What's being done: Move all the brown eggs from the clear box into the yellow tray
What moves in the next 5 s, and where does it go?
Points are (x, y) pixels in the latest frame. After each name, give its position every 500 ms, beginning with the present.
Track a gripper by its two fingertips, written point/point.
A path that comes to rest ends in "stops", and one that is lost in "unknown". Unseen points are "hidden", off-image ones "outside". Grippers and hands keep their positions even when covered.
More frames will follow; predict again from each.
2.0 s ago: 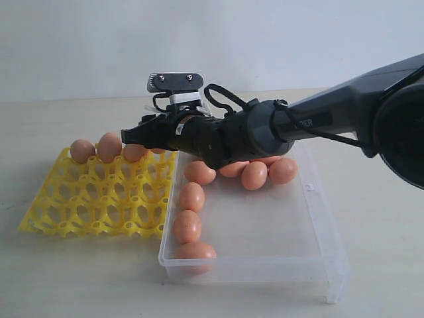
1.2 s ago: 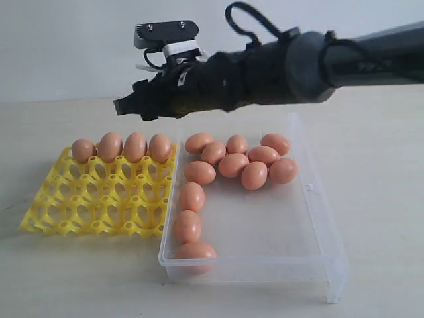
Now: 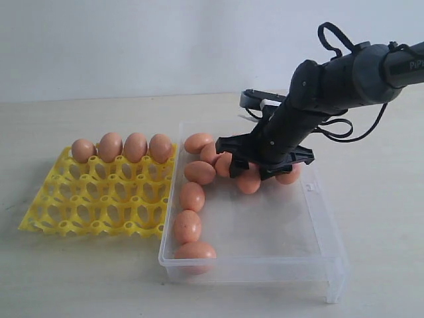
brown egg: (248, 179) (250, 179) (201, 138) (172, 114) hidden hidden hidden hidden (75, 168) stops
brown egg: (227, 164) (233, 163) (234, 169) (233, 175) (227, 179) (224, 180) stops
robot's right gripper: (231, 173)/(260, 176) (234, 172)/(260, 175) (218, 164)/(245, 161) (95, 91)/(132, 84) (51, 118)/(84, 111) (53, 148)/(84, 140) (54, 152)/(85, 144) (53, 148)/(84, 139) (48, 146)/(84, 136) (86, 120)/(86, 120) (208, 154)/(233, 137)

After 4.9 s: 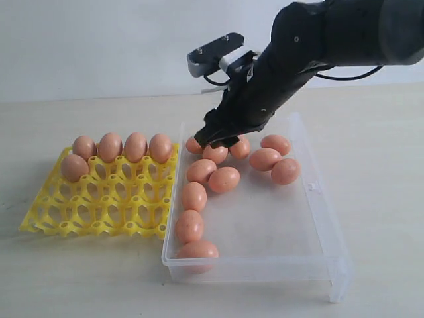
brown egg: (224, 180) (221, 182) (219, 184) (223, 182) (226, 183) (227, 182) (235, 185) (236, 187) (229, 201) (223, 211) (227, 216)
robot's right gripper: (208, 143)/(234, 125) (214, 162)/(243, 159) (205, 183)/(235, 186) (206, 184)/(235, 186) (210, 175)/(239, 177) (215, 168)/(243, 171) (218, 175)/(240, 176) (226, 151)/(227, 151) (212, 165)/(241, 158) (195, 194)/(222, 179) (212, 223)/(233, 200)

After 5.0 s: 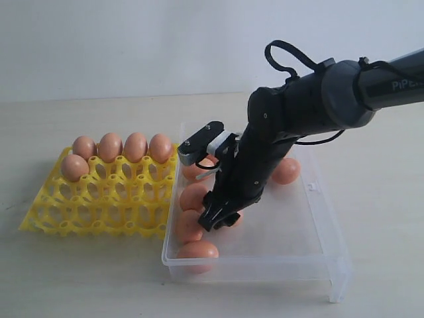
brown egg: (227, 216) (229, 209) (228, 209) hidden hidden hidden hidden hidden hidden hidden (101, 167)
robot's right gripper: (212, 223)/(233, 200) (205, 213)/(226, 190) (207, 216)/(225, 197) (197, 174)/(220, 159) (119, 103)/(152, 97) (79, 126)/(109, 121) (80, 142)/(109, 137) (72, 138)/(101, 133) (73, 140)/(100, 133) (77, 149)/(105, 140) (83, 119)/(114, 113)

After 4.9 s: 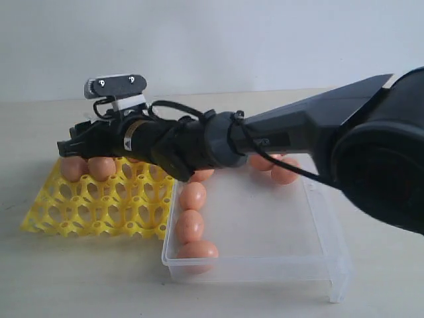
brown egg: (265, 159) (265, 159) (265, 159) (261, 160) hidden hidden hidden hidden hidden (120, 158) hidden
brown egg: (285, 172) (285, 172) (285, 172) (284, 170) (280, 169) (276, 167) (272, 166) (267, 159) (264, 156) stops
robot's right gripper: (73, 132)/(106, 124) (177, 130)/(178, 129) (270, 155)/(294, 140) (249, 150)/(269, 131) (242, 164)/(260, 143) (235, 167)/(256, 151) (228, 152)/(251, 143) (150, 94)/(180, 89) (114, 135)/(140, 130) (93, 141)/(120, 135) (94, 144)/(120, 135)

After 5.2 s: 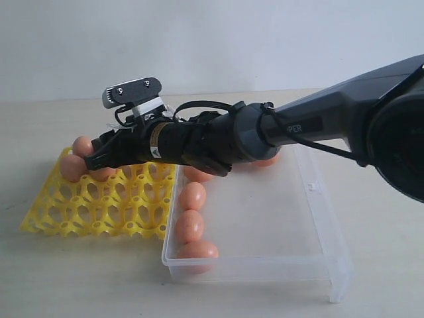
brown egg: (263, 155) (263, 155) (263, 155) (263, 155) (263, 155) (263, 155) (263, 155) (267, 155) (272, 156) (268, 164) (261, 167)
robot's right gripper: (95, 144)/(120, 134) (106, 146)/(132, 137) (105, 143)/(130, 134) (100, 134)/(132, 124) (155, 120)/(177, 107) (244, 115)/(256, 105) (246, 120)/(268, 98) (247, 150)/(261, 129) (254, 162)/(271, 135) (252, 173)/(271, 149) (240, 168)/(265, 150)

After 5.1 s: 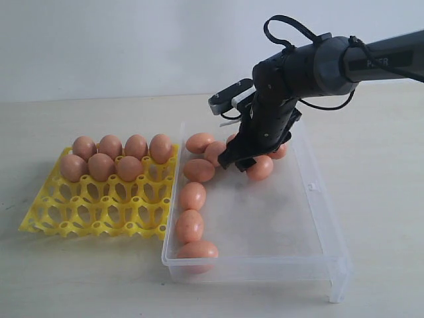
brown egg: (260, 168) (256, 168) (240, 168) (235, 172) (229, 176) (222, 179) (218, 185) (218, 196) (216, 202) stops
brown egg: (273, 148) (270, 148) (264, 156) (270, 164) (265, 167) (252, 166) (242, 168) (237, 175) (233, 179) stops
brown egg: (199, 170) (199, 170) (199, 170) (198, 169) (196, 166) (193, 163) stops
robot's right gripper: (240, 167)/(265, 150) (232, 165)/(252, 143) (222, 168)/(240, 144) (218, 174)/(243, 157) (211, 178)/(237, 164) (217, 137)/(219, 136) (217, 133)/(229, 127) (215, 174)/(238, 162) (214, 180)/(236, 168) (208, 166)/(230, 155) (210, 176)/(233, 164)

